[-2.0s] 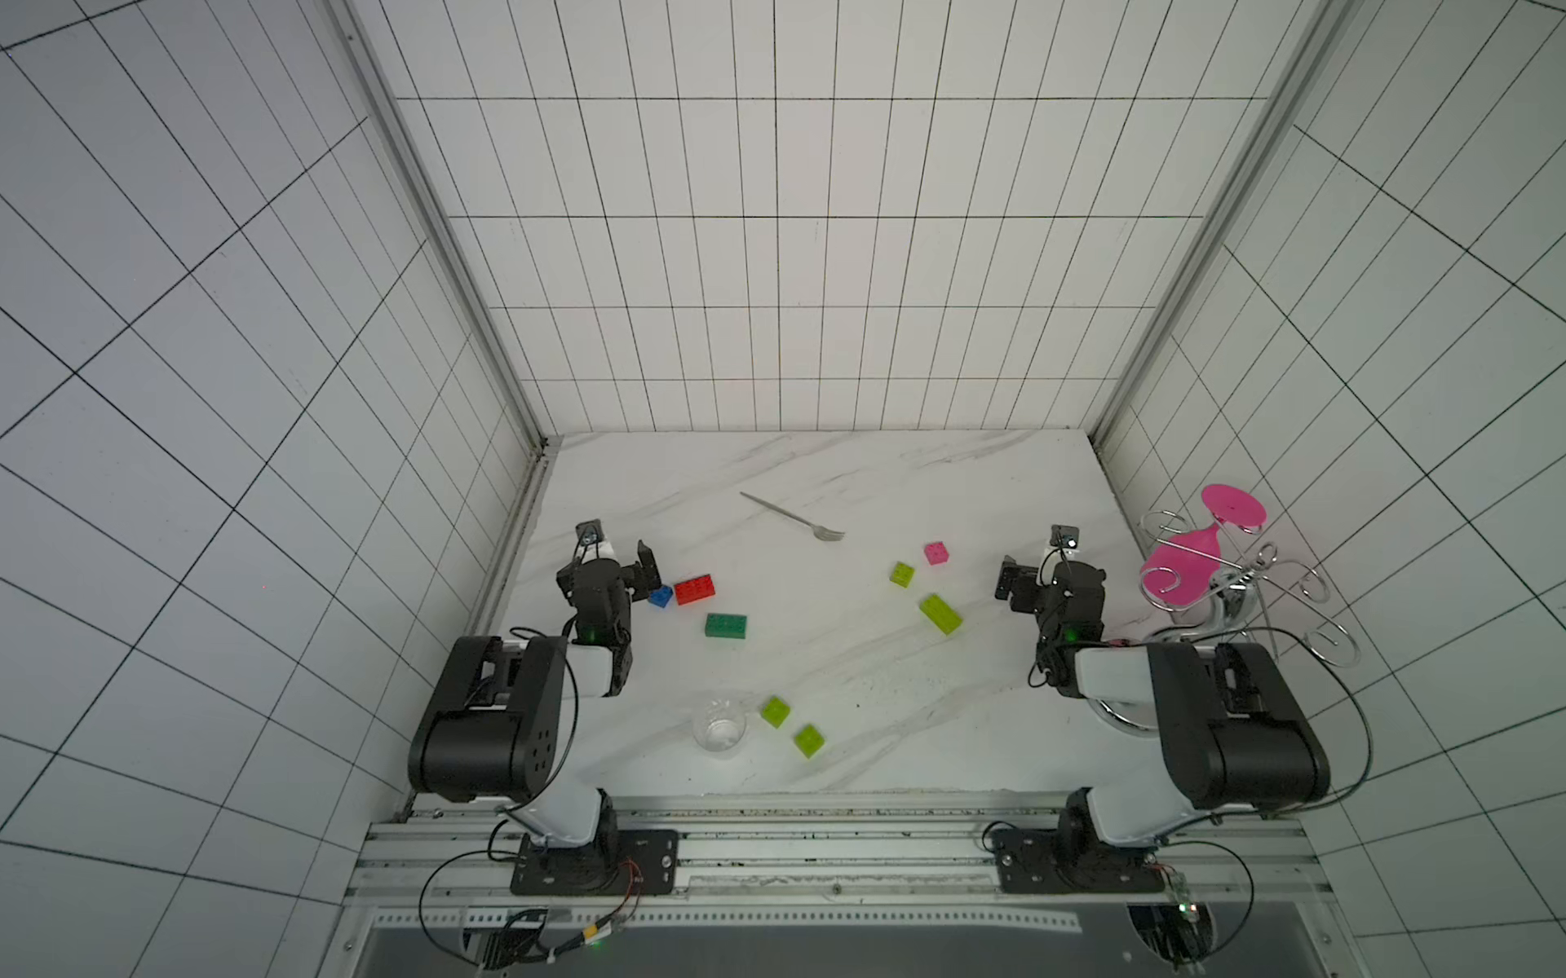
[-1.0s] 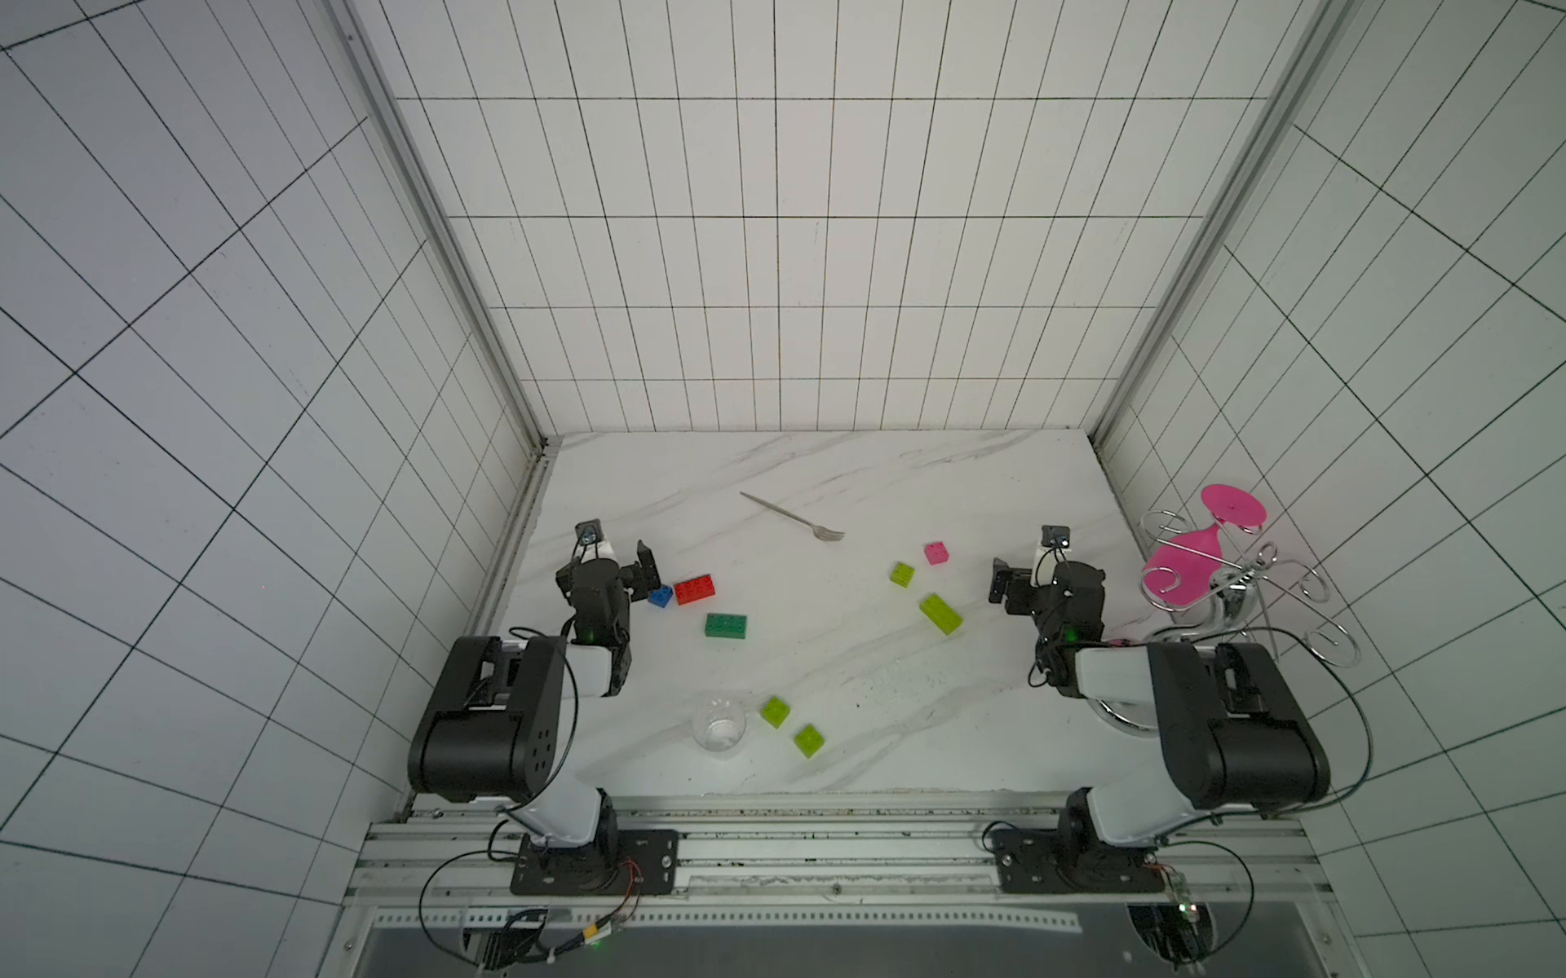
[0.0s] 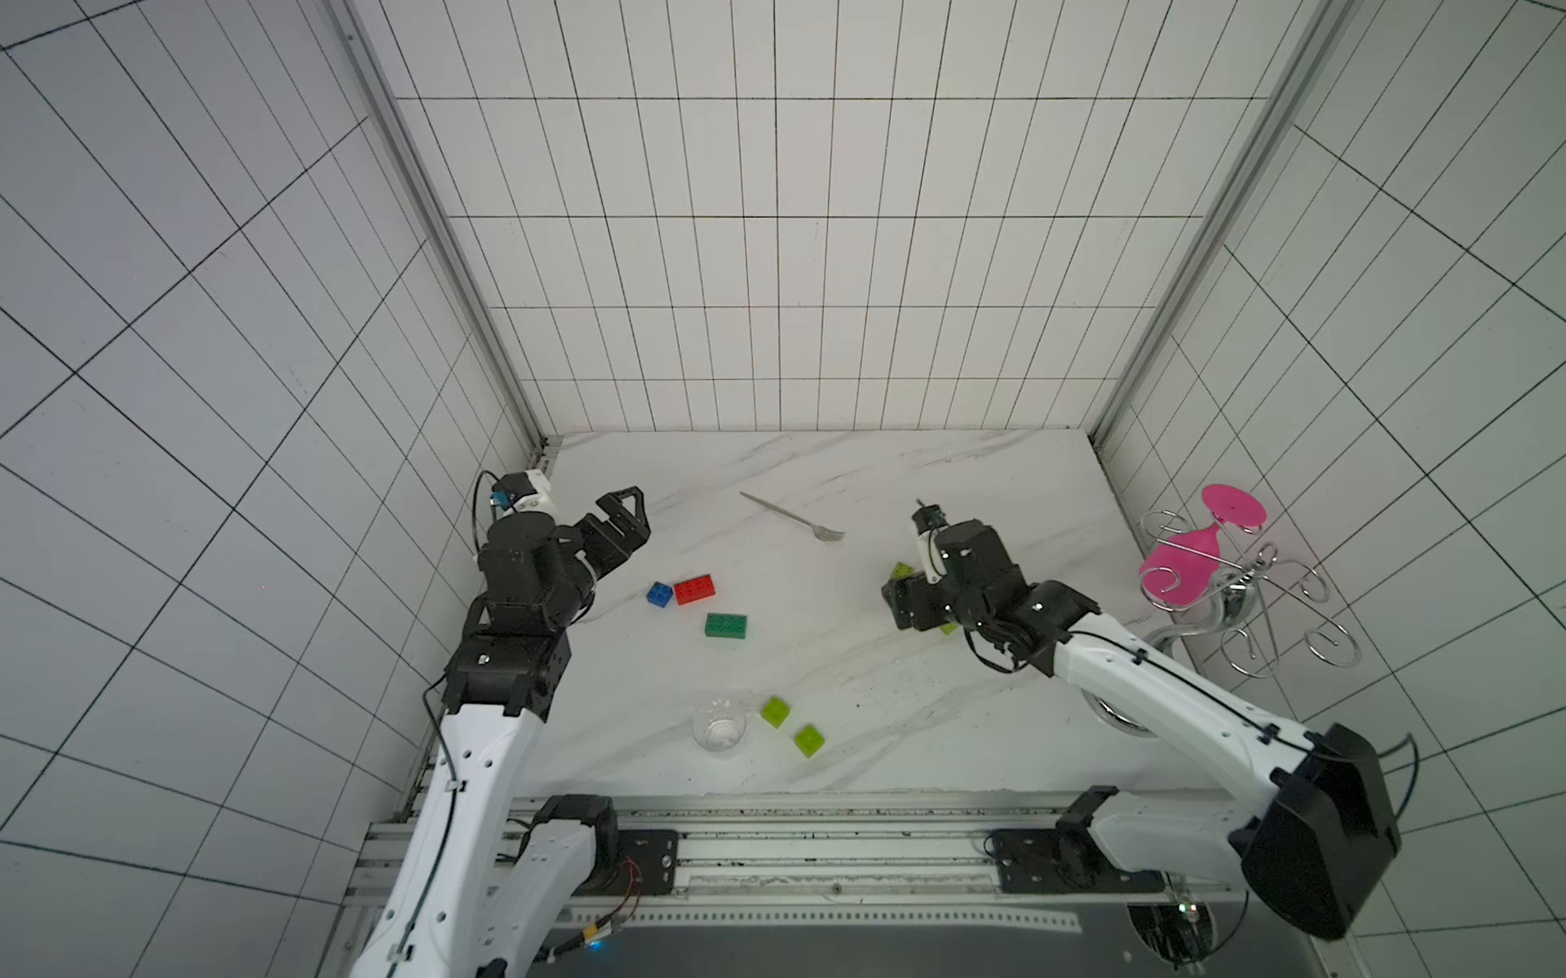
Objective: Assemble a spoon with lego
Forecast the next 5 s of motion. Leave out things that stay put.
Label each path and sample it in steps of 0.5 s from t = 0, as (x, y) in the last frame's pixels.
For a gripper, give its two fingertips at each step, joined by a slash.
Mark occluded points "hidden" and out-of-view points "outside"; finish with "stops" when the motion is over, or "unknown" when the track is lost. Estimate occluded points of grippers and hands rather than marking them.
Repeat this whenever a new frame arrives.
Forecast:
small lime green lego brick: (810, 738) (810, 738) hidden hidden hidden hidden hidden (839, 614) (839, 614) (839, 614) hidden
robot's left gripper: (586, 530)/(635, 493) (575, 582)/(638, 550) (570, 590)/(635, 558) (571, 589)/(636, 559) (575, 589)/(640, 559) (581, 589)/(647, 561) (601, 587)/(665, 565) (731, 603)/(788, 623) (755, 690)/(793, 718) (762, 700)/(792, 719) (769, 710)/(783, 719)
robot's right gripper: (884, 592)/(931, 578) (817, 740)/(844, 708) (801, 750)/(822, 723) (800, 720)/(814, 705) (818, 613)/(834, 605) (833, 611)/(851, 610) (819, 609)/(854, 610) (919, 589)/(957, 589) (949, 616)/(985, 613) (939, 618)/(975, 613) (937, 619)/(972, 614)

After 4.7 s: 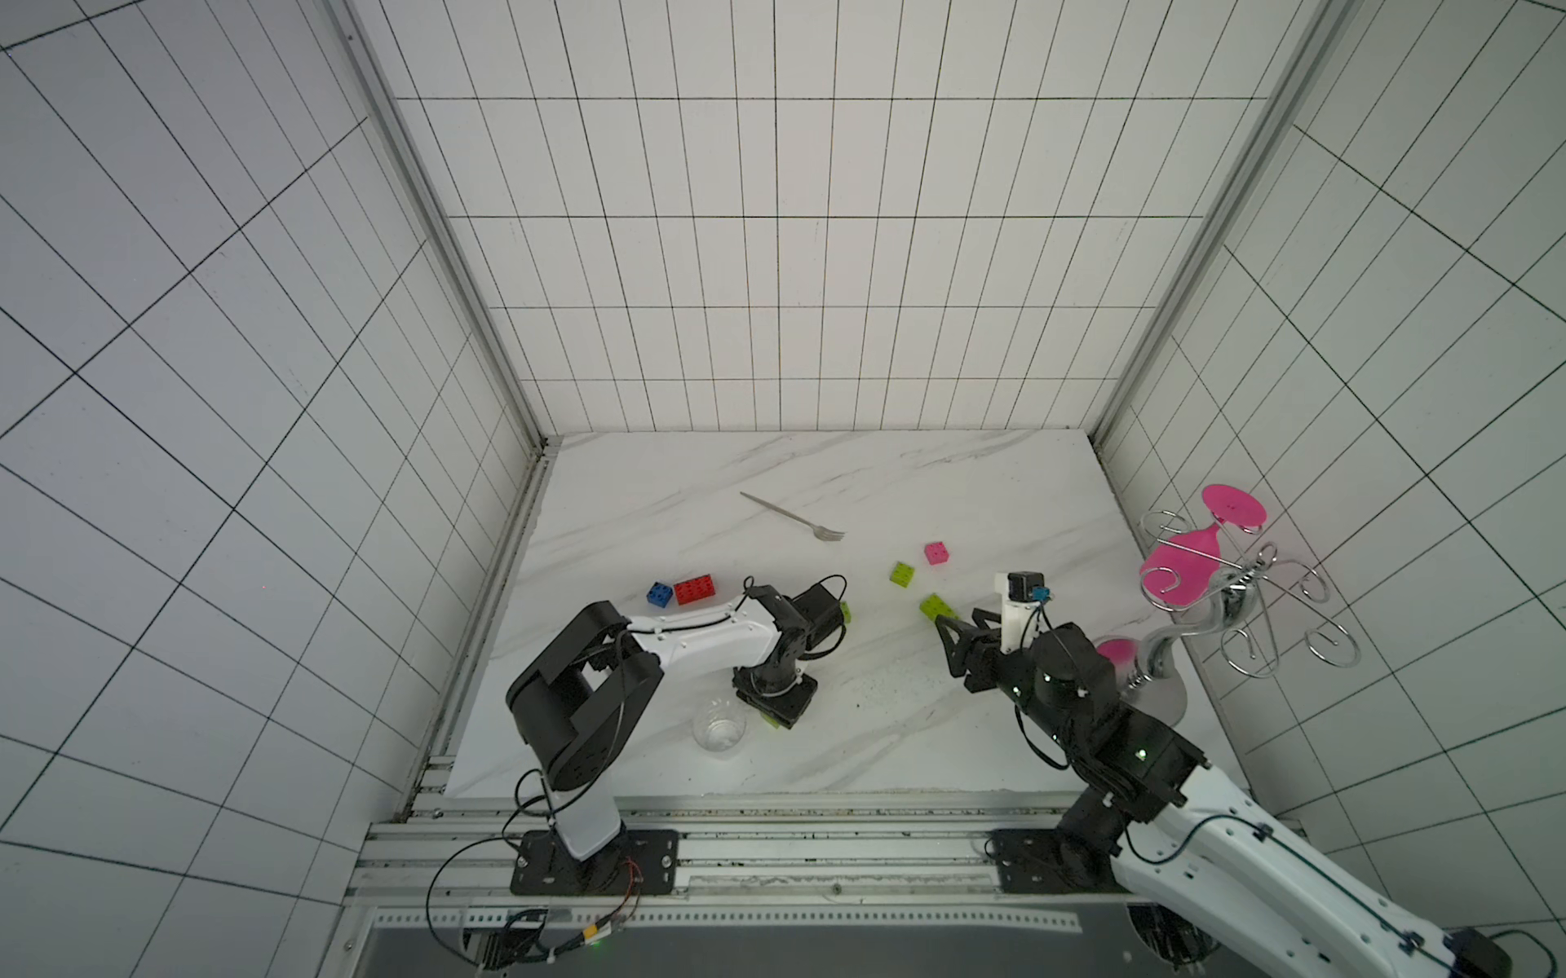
small lime green lego brick: (776, 709) hidden hidden hidden hidden hidden (837, 604) stops
robot's left gripper: (764, 706)/(790, 723) (777, 693)/(792, 704) (832, 606)/(841, 621) (842, 601)/(849, 616) (837, 607)/(843, 622) (835, 601)/(840, 616) (828, 588)/(832, 603) (844, 589)/(844, 605) stops
robot's right gripper: (938, 618)/(974, 613) (937, 619)/(973, 614) (971, 611)/(1006, 607) (975, 615)/(1011, 612) (971, 616)/(1008, 613) stops

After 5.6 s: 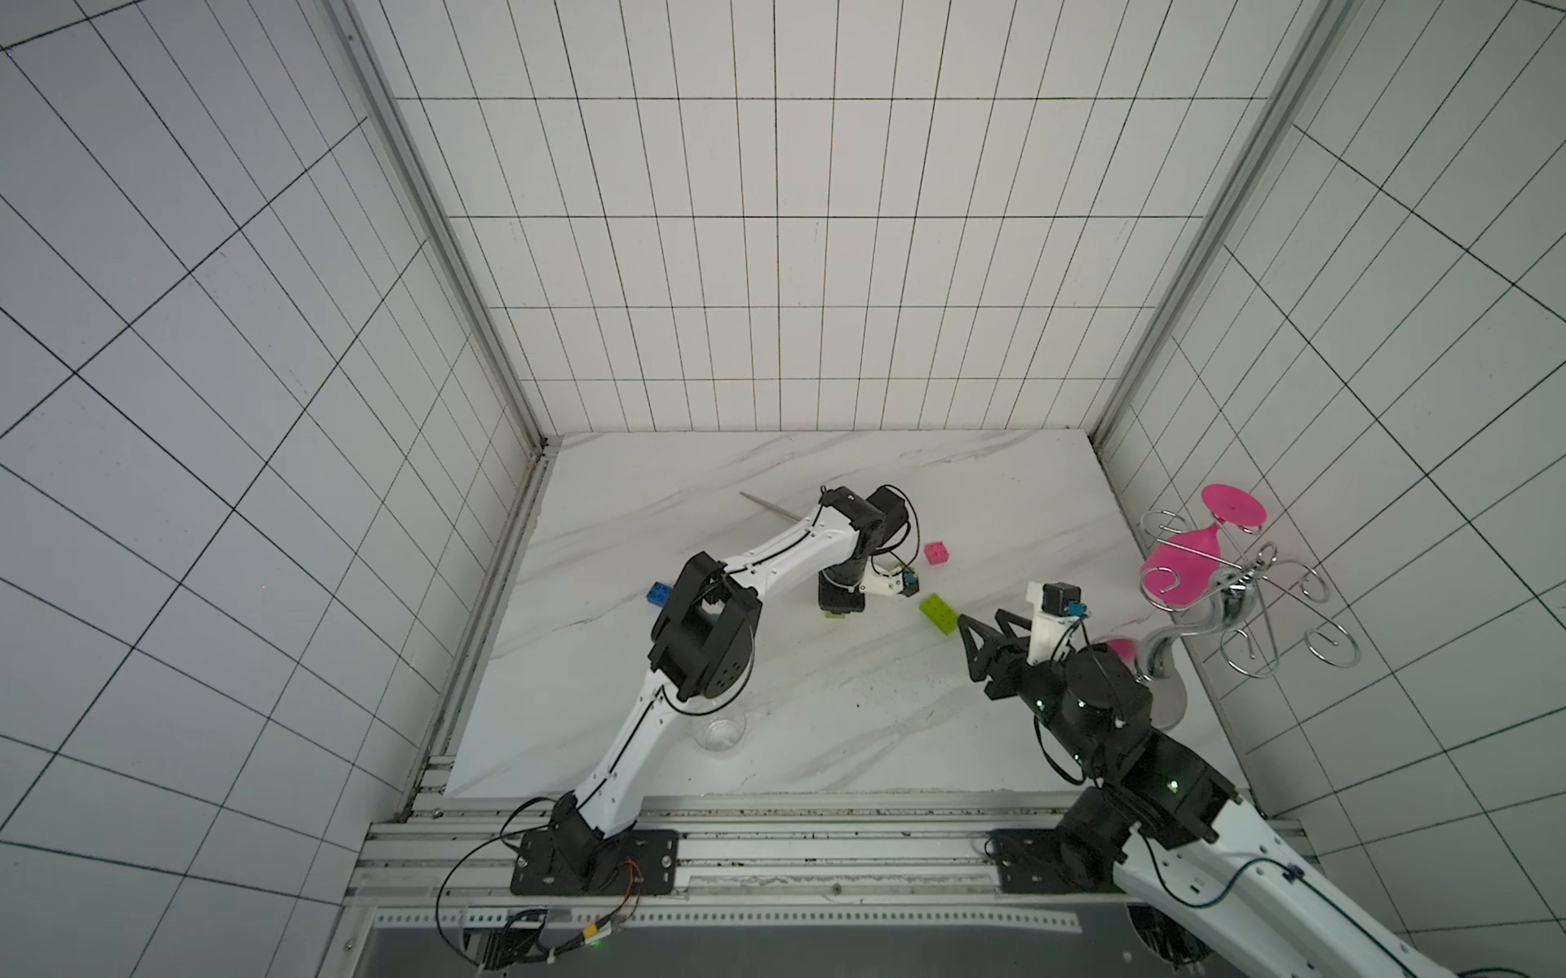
small lime green lego brick: (900, 575) (900, 575) hidden hidden hidden hidden hidden hidden hidden (834, 592) (836, 592)
robot's left gripper: (836, 601)/(836, 617) (836, 605)/(838, 629) (834, 571)/(844, 629) (735, 522)/(790, 571) (596, 601)/(670, 607) (596, 607)/(668, 617) stops
robot's right gripper: (960, 618)/(996, 615) (962, 618)/(998, 614) (961, 618)/(998, 614) (961, 605)/(1003, 607) (896, 576)/(929, 581) (884, 562)/(914, 572) (899, 571)/(922, 584) (899, 570)/(915, 578) (819, 567)/(834, 558) (821, 611)/(824, 593) (836, 605)/(834, 588)

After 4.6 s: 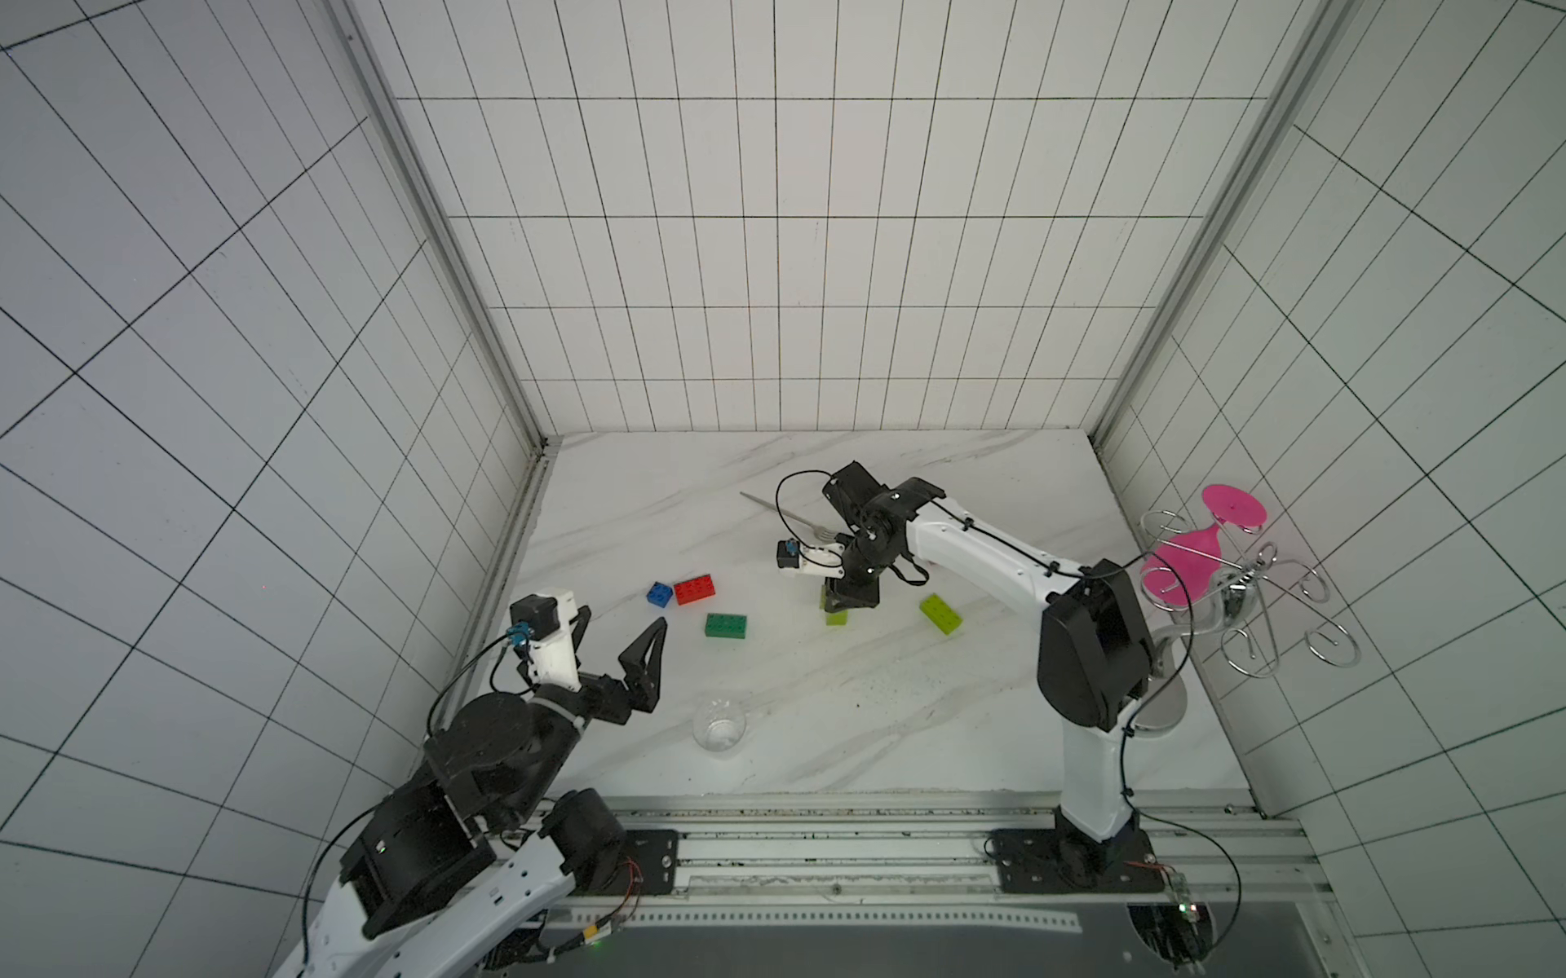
robot's right gripper: (830, 608)/(830, 590) (837, 606)/(835, 589) (838, 613)/(835, 597) (838, 612)/(836, 596) (835, 607)/(833, 590) (837, 605)/(834, 589) (838, 608)/(835, 592) (836, 611)/(833, 595) (834, 611)/(831, 583) (837, 577)/(847, 522) (916, 603)/(956, 571)

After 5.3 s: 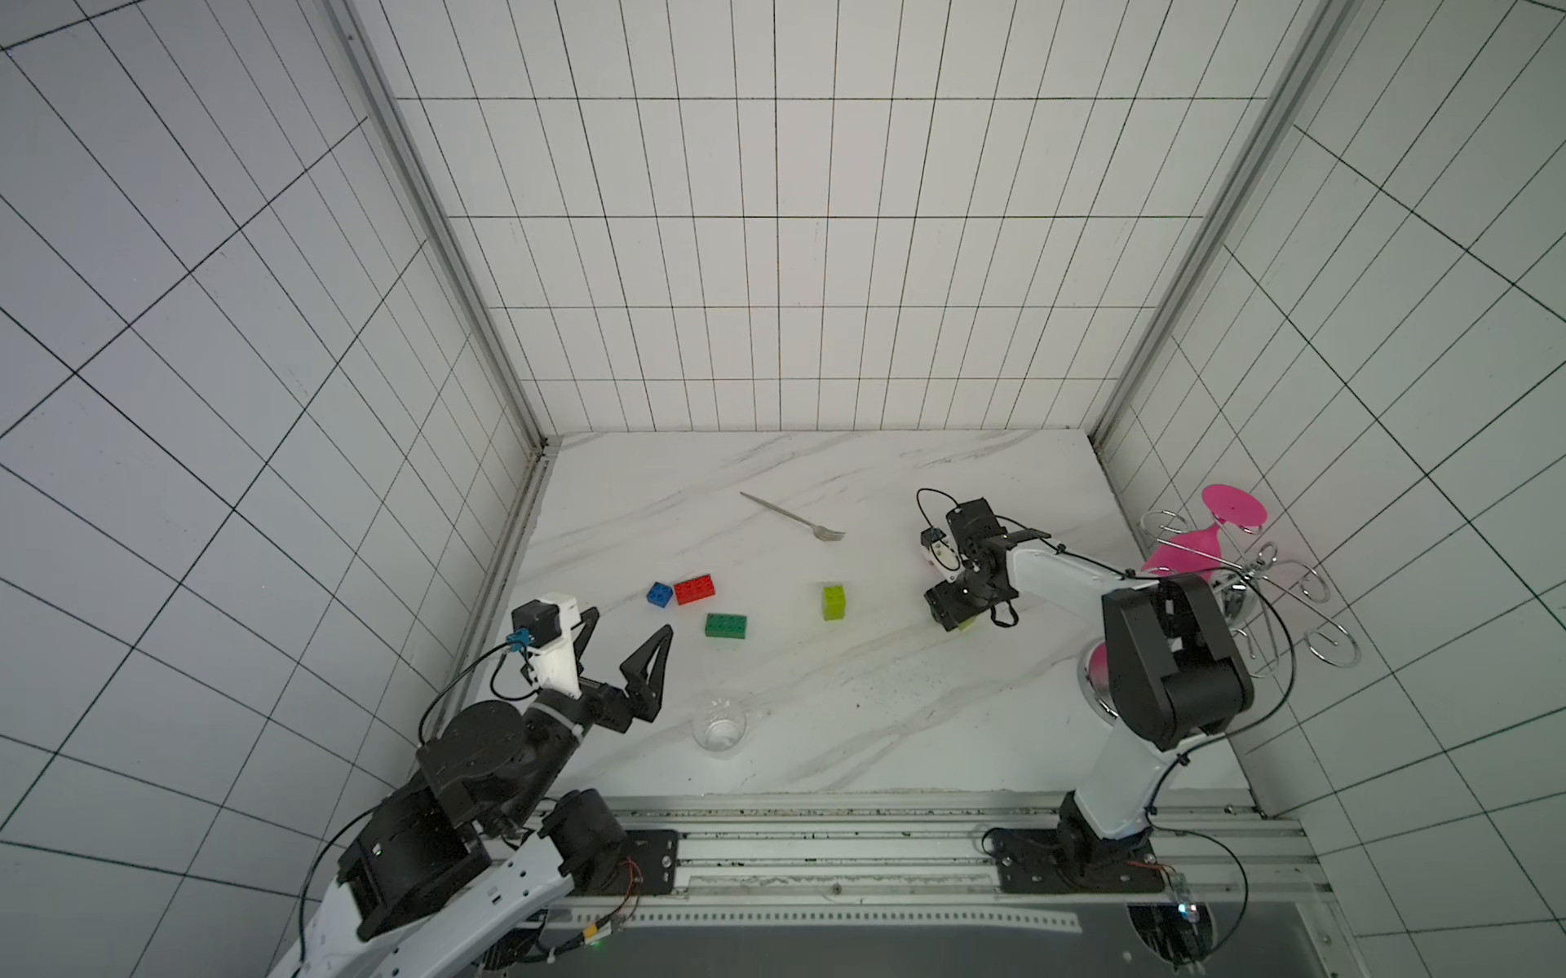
long lime green lego brick: (949, 611) (949, 610) (949, 607) (907, 592) (854, 586) (836, 592) stops
robot's right gripper: (935, 617)/(969, 597) (935, 615)/(958, 601) (940, 619)/(956, 609) (919, 601)/(931, 588) (841, 596)/(840, 577) stops

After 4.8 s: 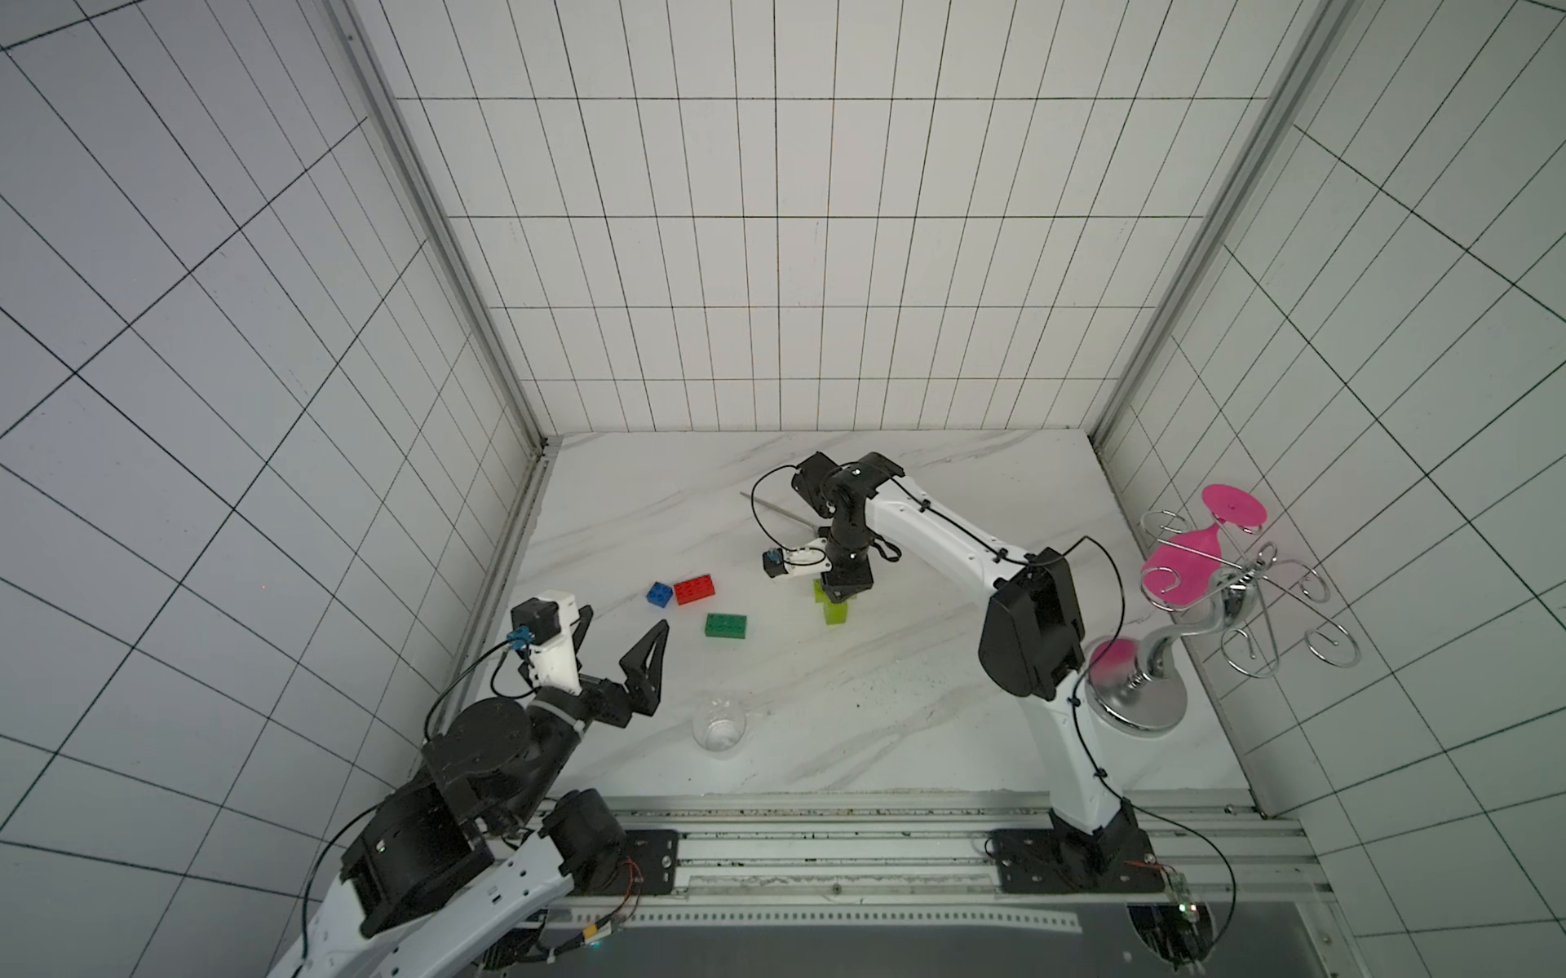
robot's left gripper: (594, 609)/(666, 622) (594, 609)/(666, 622) (594, 609)/(666, 622) (594, 609)/(666, 622) (594, 609)/(666, 622) (594, 609)/(666, 622) (594, 609)/(665, 622) (592, 609)/(664, 621) (616, 603)/(689, 616) (709, 563)/(766, 597) (720, 577)/(732, 624)
robot's right gripper: (837, 599)/(834, 582) (840, 602)/(837, 584) (840, 605)/(837, 588) (843, 606)/(841, 589) (841, 609)/(837, 591) (841, 612)/(837, 596) (839, 610)/(835, 591) (841, 624)/(834, 586) (855, 587)/(865, 524) (914, 596)/(972, 576) (921, 584)/(979, 576)

